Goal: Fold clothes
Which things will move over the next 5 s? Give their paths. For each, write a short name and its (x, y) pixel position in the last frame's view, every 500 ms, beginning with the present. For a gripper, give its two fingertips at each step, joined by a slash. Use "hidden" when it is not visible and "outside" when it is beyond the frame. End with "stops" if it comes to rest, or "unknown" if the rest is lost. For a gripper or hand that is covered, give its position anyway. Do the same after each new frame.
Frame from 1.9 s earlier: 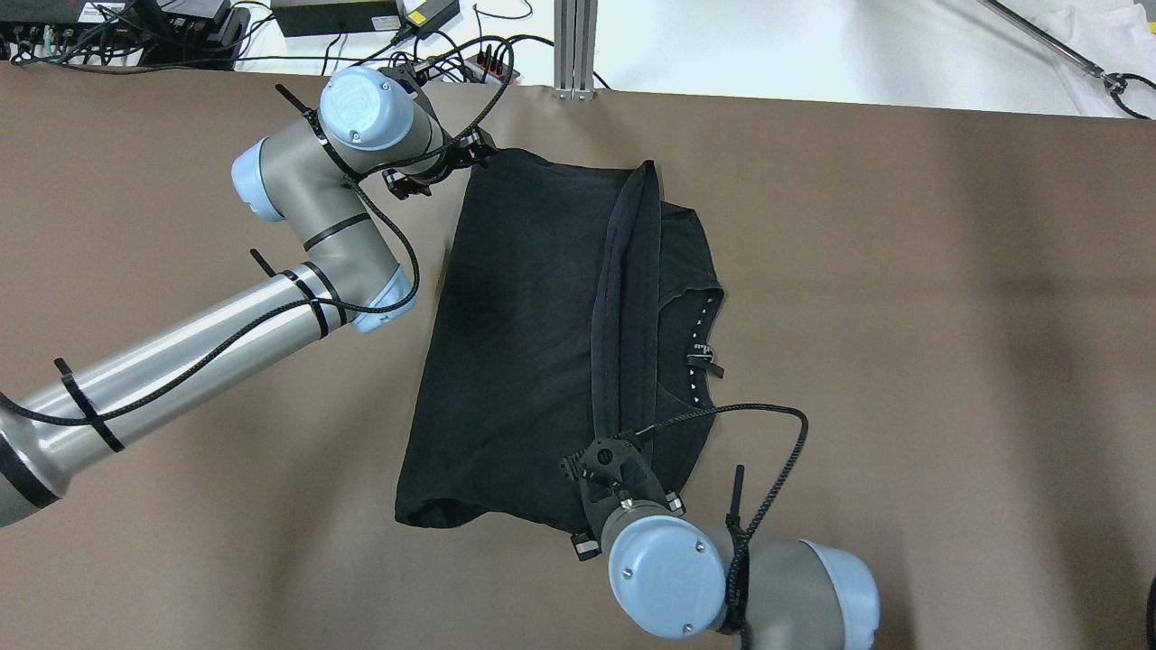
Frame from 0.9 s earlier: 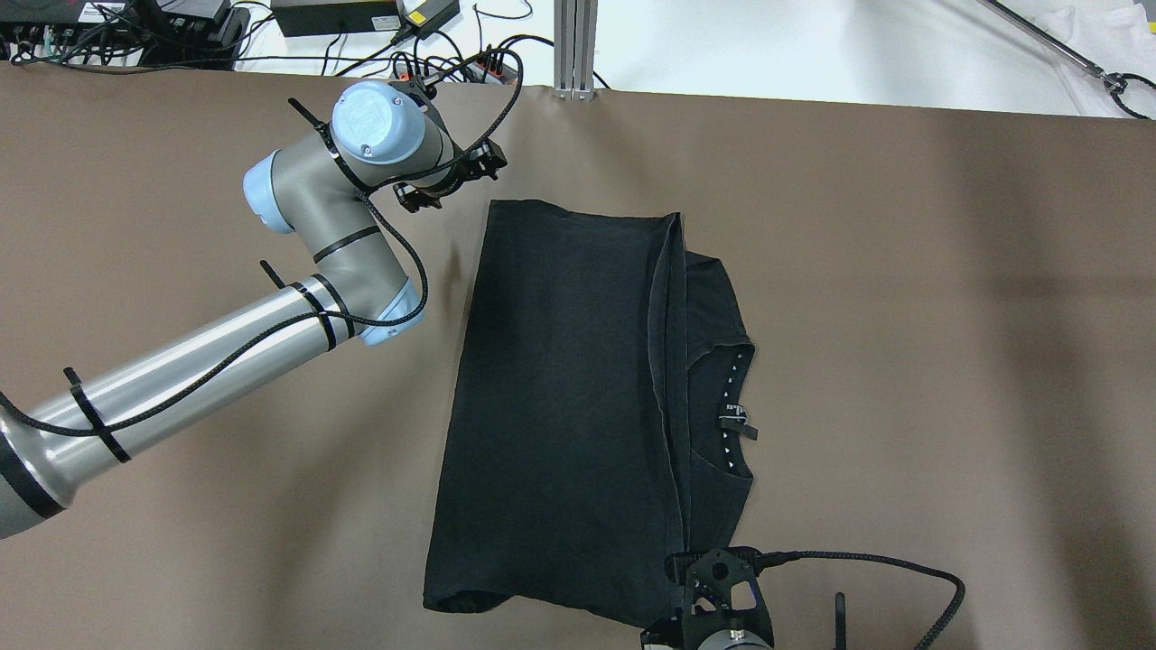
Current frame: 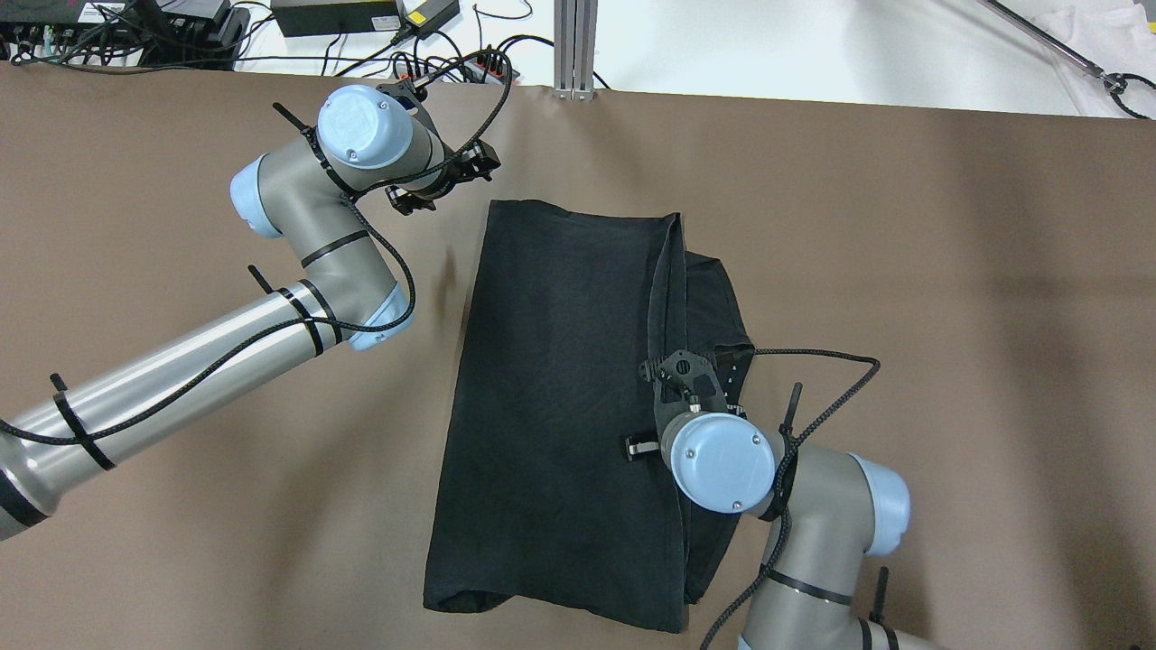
robot's left gripper: (435, 202)/(486, 175) (435, 203)/(486, 175) (442, 198)/(493, 169) (444, 197)/(495, 168) (445, 194)/(496, 165) (444, 190)/(495, 161) (444, 190)/(496, 160) (445, 189)/(497, 160) (447, 188)/(498, 157) (444, 196)/(494, 164) (406, 316)/(456, 277)
robot's right gripper: (643, 442)/(707, 432) (677, 388)/(736, 376) (695, 387)/(758, 381) (658, 476)/(722, 505) (663, 578)/(702, 604) (675, 599)/(710, 625) (670, 590)/(703, 615) (668, 580)/(699, 607) (671, 586)/(687, 599) (665, 587)/(667, 589) (661, 582)/(663, 583)

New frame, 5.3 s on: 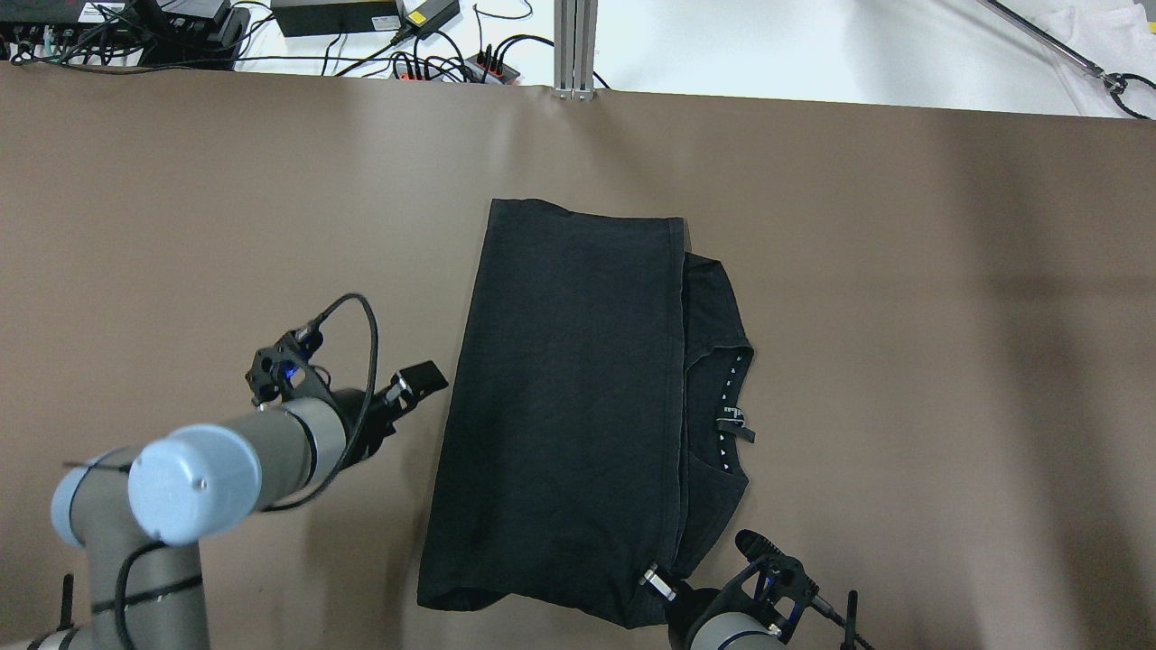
black T-shirt: (580, 413) (580, 413) (580, 413) (580, 413) (573, 415) (589, 357) (599, 331) (613, 287) stops
robot's left gripper: (395, 426)/(442, 383) (403, 572)/(448, 533) (416, 593)/(446, 568) (435, 581)/(437, 579) (414, 574)/(416, 572) (430, 432)/(431, 430) (474, 245)/(475, 243) (473, 178)/(479, 170) (450, 181)/(485, 138) (382, 150)/(432, 125) (144, 73)/(208, 91)
robot's right gripper: (661, 580)/(663, 582) (664, 573)/(665, 574) (665, 568)/(667, 569) (668, 564)/(669, 565) (680, 540)/(681, 542) (707, 443)/(709, 445) (696, 308)/(698, 310) (708, 208)/(711, 211) (700, 184)/(743, 206) (763, 193)/(818, 201) (946, 194)/(1005, 178)

